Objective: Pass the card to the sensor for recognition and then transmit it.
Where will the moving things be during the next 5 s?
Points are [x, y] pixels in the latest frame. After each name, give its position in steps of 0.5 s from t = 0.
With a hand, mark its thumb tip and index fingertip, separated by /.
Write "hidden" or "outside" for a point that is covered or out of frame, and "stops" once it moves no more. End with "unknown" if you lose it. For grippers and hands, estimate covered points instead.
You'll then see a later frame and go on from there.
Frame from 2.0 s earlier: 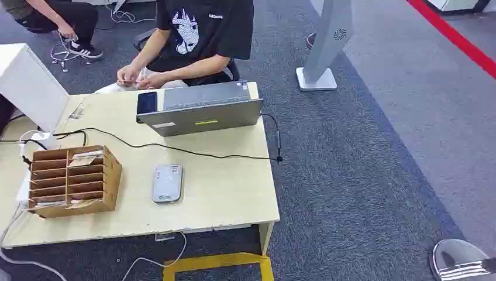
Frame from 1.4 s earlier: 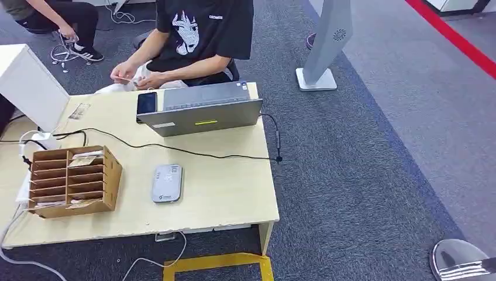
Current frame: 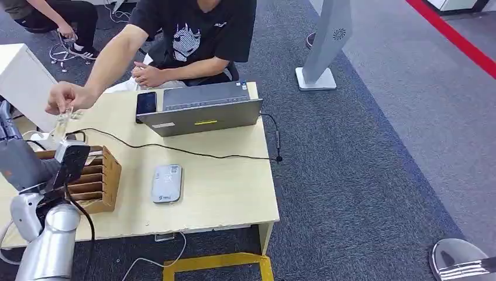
gold card: [62, 124] [63, 123] [63, 122] [82, 132] [126, 156] [152, 171] [153, 173] [154, 174] [148, 178] [156, 183] [163, 182]
grey laptop: [203, 109] [203, 109] [203, 109] [203, 109] [203, 109] [204, 109] [205, 109] [206, 108] [212, 107] [219, 105] [220, 105]
left robot hand: [64, 144]/[6, 102] [62, 137]/[25, 111] [61, 130]/[43, 119] [79, 138]/[66, 131] [122, 162]/[113, 154] [148, 177]/[142, 169] [149, 177]/[143, 170] [151, 178]/[144, 171] [147, 182]/[137, 175] [154, 188]/[146, 179] [162, 186]/[154, 177]
human hand on the left: [70, 108]/[61, 112] [91, 92]/[83, 97] [112, 76]/[104, 82] [131, 64]/[126, 69] [139, 70]/[134, 75] [148, 76]/[144, 83] [159, 85]/[154, 93] [171, 94]/[164, 102] [183, 98]/[174, 106] [193, 95]/[181, 104] [195, 95]/[182, 104]
human hand on the right: [136, 64]/[132, 72] [136, 66]/[132, 74] [136, 68]/[132, 75] [136, 76]/[132, 84] [140, 75]/[135, 82] stops

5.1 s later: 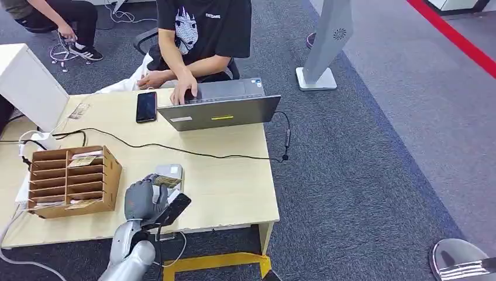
gold card: [164, 182] [145, 163] [85, 152] [49, 140] [107, 123] [134, 94] [143, 72] hidden hidden hidden hidden
small clear packet: [78, 111] [78, 111] hidden hidden [78, 111] hidden [78, 111] [76, 112] [74, 116] [104, 100] [131, 84]
left robot hand: [164, 186]/[156, 176] [144, 168]/[133, 161] [80, 157]/[73, 150] [40, 146]/[38, 138] [101, 133]/[101, 121] [112, 133]/[92, 98] [121, 156]/[83, 110] [118, 214]/[97, 162] [103, 255]/[91, 207] [94, 265]/[79, 216] [97, 253]/[80, 195]
human hand on the left: [195, 95]/[182, 104] [187, 93]/[177, 105] [97, 118]/[102, 133] [39, 135]/[53, 149] [104, 118]/[113, 120] [124, 90]/[122, 97] [135, 73]/[130, 77] [100, 88]/[91, 98] [92, 100]/[81, 108] [111, 91]/[104, 96] [136, 78]/[129, 82]
human hand on the right: [143, 76]/[138, 83] [143, 77]/[137, 84] [142, 79]/[137, 85] [142, 80]/[136, 86] [141, 78]/[136, 86] [140, 79]/[134, 86] [142, 70]/[132, 77] [132, 76]/[132, 83] [127, 81]/[129, 87] [131, 82]/[129, 88] [136, 80]/[130, 86]

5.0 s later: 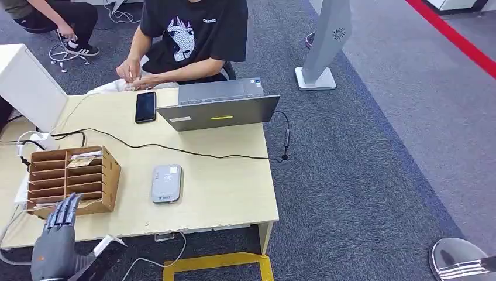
left robot hand: [97, 253]/[80, 195] [112, 226]/[75, 180] [90, 230]/[51, 184] [62, 237]/[25, 193] [51, 227]/[12, 188] [71, 209]/[33, 170] [84, 204]/[47, 168] [89, 201]/[52, 163] [105, 188]/[67, 148] [101, 196]/[72, 153] [41, 189]/[20, 143]
human hand on the left: [136, 78]/[129, 82] [139, 81]/[133, 86] [135, 75]/[128, 82] [136, 76]/[129, 84] [136, 77]/[129, 84] [136, 77]/[129, 84] [136, 77]/[129, 84] [136, 77]/[129, 84] [126, 77]/[119, 84] [84, 97]/[75, 105] [69, 183]/[65, 196]

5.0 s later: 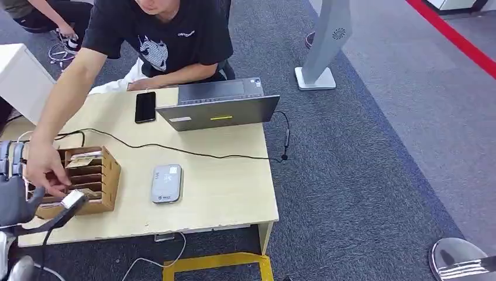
gold card: [83, 194] [48, 199] [71, 204] [75, 204] stops
left robot hand: [41, 189]/[20, 143] [28, 175]/[6, 130] [31, 172]/[9, 127] [40, 170]/[15, 125] [47, 174]/[21, 130] [54, 182]/[29, 140] [46, 184]/[23, 141] [55, 180]/[31, 138] [56, 179]/[35, 137] [36, 182]/[20, 140] [38, 179]/[23, 137]
human hand on the left: [69, 183]/[65, 196] [56, 194]/[44, 202] [48, 152]/[49, 161] [72, 86]/[63, 90] [132, 76]/[126, 80] [135, 77]/[129, 82] stops

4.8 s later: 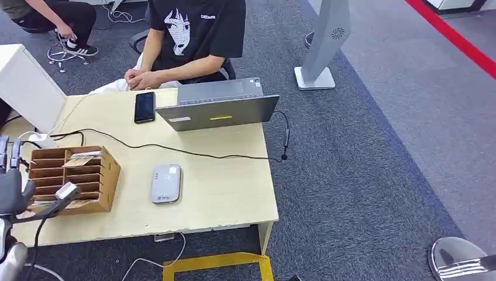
left robot hand: [32, 182]/[17, 140] [48, 175]/[33, 132] [65, 170]/[46, 128] [82, 168]/[58, 126] [105, 189]/[79, 144] [102, 245]/[81, 196] [57, 244]/[36, 194] [70, 235]/[46, 190] [83, 227]/[57, 185] [89, 222]/[62, 182] [84, 221]/[59, 181]

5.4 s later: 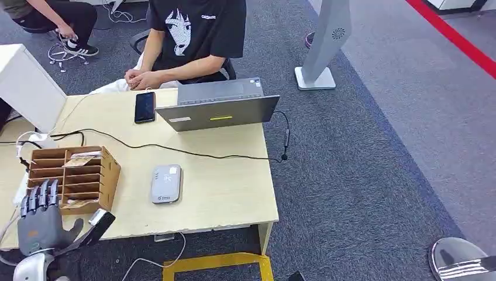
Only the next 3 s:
gold card: [75, 204] [76, 204] [76, 204] [61, 198] [25, 178] hidden hidden
left robot hand: [80, 220]/[56, 181] [79, 215]/[63, 188] [78, 210]/[70, 196] [57, 202]/[53, 193] [15, 182]/[12, 175] outside outside
human hand on the left: [135, 77]/[129, 82] [135, 77]/[129, 82] [135, 77]/[129, 82] [135, 77]/[129, 82] [134, 77]/[128, 82] [60, 95]/[58, 106] [0, 109]/[2, 125]

